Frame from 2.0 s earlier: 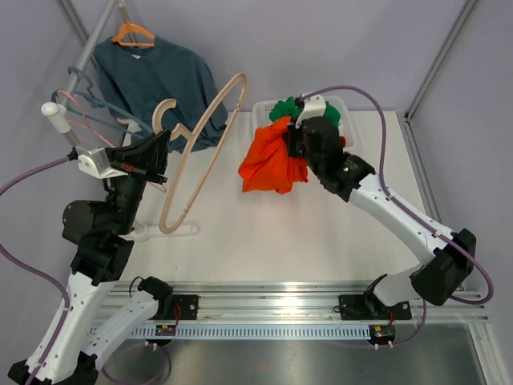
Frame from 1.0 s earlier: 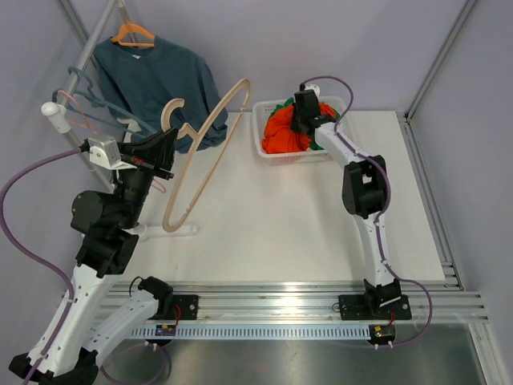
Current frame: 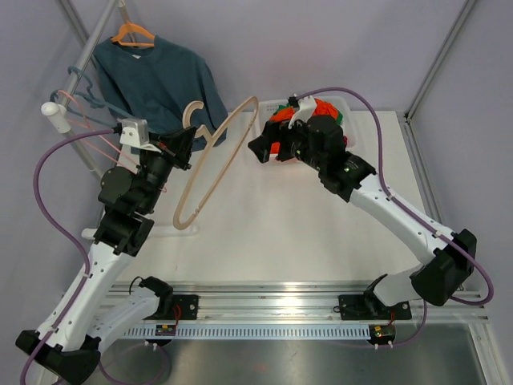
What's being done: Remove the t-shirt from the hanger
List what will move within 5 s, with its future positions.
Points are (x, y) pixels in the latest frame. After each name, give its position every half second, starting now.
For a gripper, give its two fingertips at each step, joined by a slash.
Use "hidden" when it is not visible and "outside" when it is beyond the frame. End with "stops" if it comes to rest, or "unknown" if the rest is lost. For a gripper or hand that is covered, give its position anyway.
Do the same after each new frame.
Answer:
beige hanger: (212, 156) (212, 152) (209, 152) (207, 155) (206, 158) (208, 164) (210, 164) (212, 164) (221, 164) (250, 159) (260, 159)
robot's left gripper: (193, 126)/(194, 126) (197, 124)/(197, 124) (197, 125)/(197, 125) (198, 126)/(198, 126) (196, 127)/(197, 127) (200, 131)/(200, 131) (202, 132)/(202, 132) (195, 129)/(211, 130) (188, 125)/(219, 130) (169, 126)/(202, 143) (223, 155)/(241, 176)
robot's right gripper: (251, 143)/(276, 137) (221, 161)/(244, 154) (203, 156)/(225, 149) (198, 145)/(220, 135) (200, 147)/(218, 135) (203, 146)/(214, 138) (205, 141)/(209, 139) (207, 139)/(211, 137) (213, 145)/(217, 142) (245, 135)/(248, 132) (252, 136)/(254, 132)

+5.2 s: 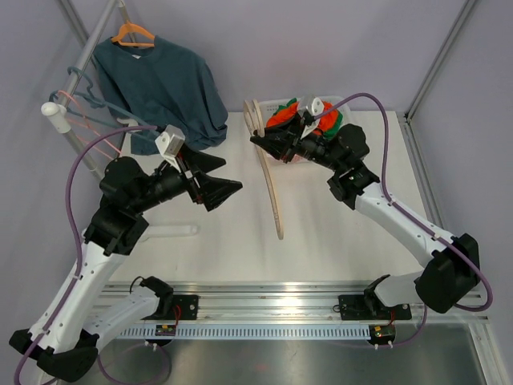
beige hanger: (263, 159) (258, 154) (249, 149) (240, 148) (231, 150) (223, 153) (219, 151) (217, 143) stops
robot's left gripper: (226, 162)/(242, 183) (229, 169)/(234, 181) (231, 164)/(234, 179) (240, 160)/(250, 163) (241, 162)/(254, 162) (239, 161)/(250, 158) (235, 160)/(243, 157) (236, 166)/(243, 163) (236, 166)/(243, 164) (240, 165)/(244, 163) (241, 165)/(243, 164)
robot's right gripper: (252, 136)/(254, 132) (250, 127)/(252, 122) (238, 125)/(239, 121) (232, 119)/(232, 114) (221, 122)/(221, 118) (207, 134)/(207, 129) (205, 131)/(206, 126) (204, 120)/(205, 116) stops

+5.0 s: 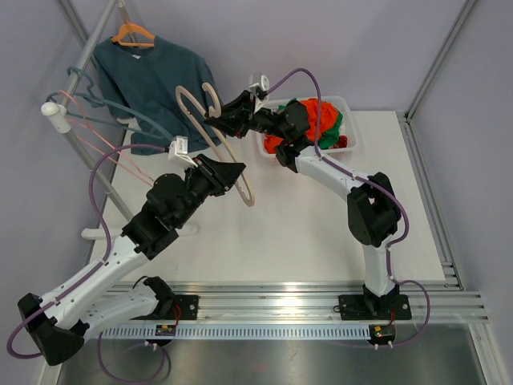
robot's left gripper: (241, 165)/(243, 164) (240, 166)/(242, 165) (238, 165)/(241, 164) (237, 163)/(239, 162) (233, 161)/(235, 160) (232, 160)/(234, 159) (238, 164)/(240, 163) (243, 164)/(245, 163) (242, 165)/(249, 162) stops
robot's right gripper: (204, 120)/(204, 116) (202, 124)/(204, 112) (201, 130)/(205, 108) (203, 134)/(207, 106) (204, 134)/(208, 106) (206, 133)/(211, 105) (210, 119)/(212, 110) (210, 118)/(210, 114) (209, 123)/(210, 119) (209, 127)/(209, 123) (207, 130)/(207, 126)

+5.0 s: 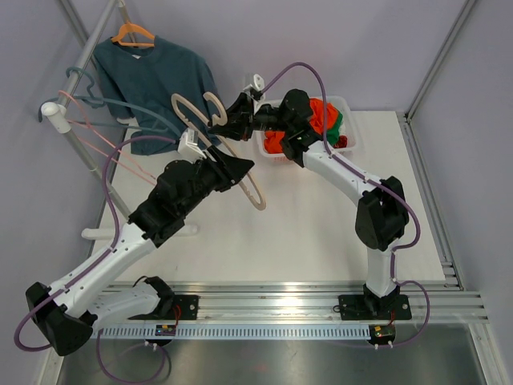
beige hanger: (218, 147) (218, 148) (219, 148) (210, 140) (199, 130) (188, 119) (162, 101) (146, 94) (137, 92) (130, 89) (123, 86)
robot's left gripper: (244, 166)/(252, 162) (246, 167)/(249, 165) (247, 167)/(249, 165) (248, 168)/(250, 165) (244, 159)/(245, 157) (229, 134)/(231, 131) (203, 107)/(204, 103) (187, 98)/(188, 94) (179, 93)/(180, 89) (177, 88)/(178, 85) (171, 88)/(173, 84)
robot's right gripper: (207, 129)/(207, 125) (206, 132)/(206, 128) (206, 136)/(206, 123) (205, 140)/(207, 112) (231, 131)/(240, 103) (251, 130)/(264, 101) (258, 135)/(274, 107) (259, 138)/(275, 110) stops

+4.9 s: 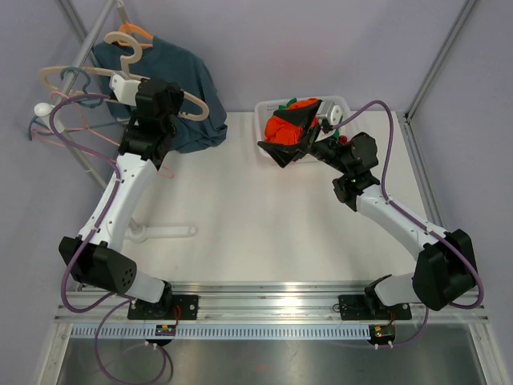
beige hanger: (125, 87) (115, 85) (110, 87) (112, 94) (113, 98) (113, 99) (112, 99) stops
robot's left gripper: (172, 88)/(174, 84) (166, 88)/(167, 84) (157, 87)/(159, 83) (158, 92)/(159, 87) (158, 94)/(159, 90) (156, 93)/(156, 89) (154, 90)/(154, 86) (151, 88)/(150, 84) (148, 87)/(148, 83) stops

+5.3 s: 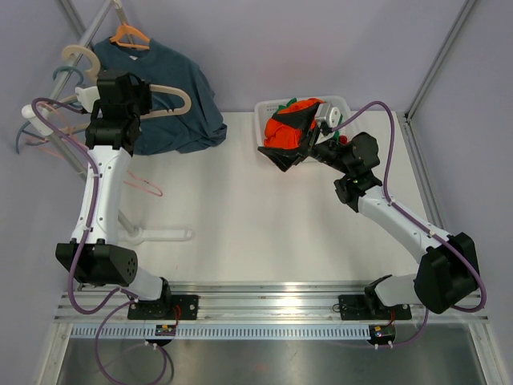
robot's left gripper: (146, 88)/(146, 82) (147, 95)/(144, 79) (148, 101)/(145, 79) (147, 110)/(142, 84) (148, 112)/(145, 85) (151, 117)/(155, 92) (154, 122)/(169, 102) (142, 130)/(170, 124) (130, 132)/(168, 143) (75, 141)/(125, 150) (80, 141)/(128, 148)
robot's right gripper: (259, 146)/(273, 116) (260, 146)/(273, 116) (260, 146)/(273, 116) (260, 146)/(273, 116) (261, 147)/(274, 116) (261, 147)/(274, 117) (261, 148)/(274, 117) (243, 123)/(254, 98) (216, 99)/(224, 80) (194, 105)/(200, 87) (188, 99)/(194, 85)

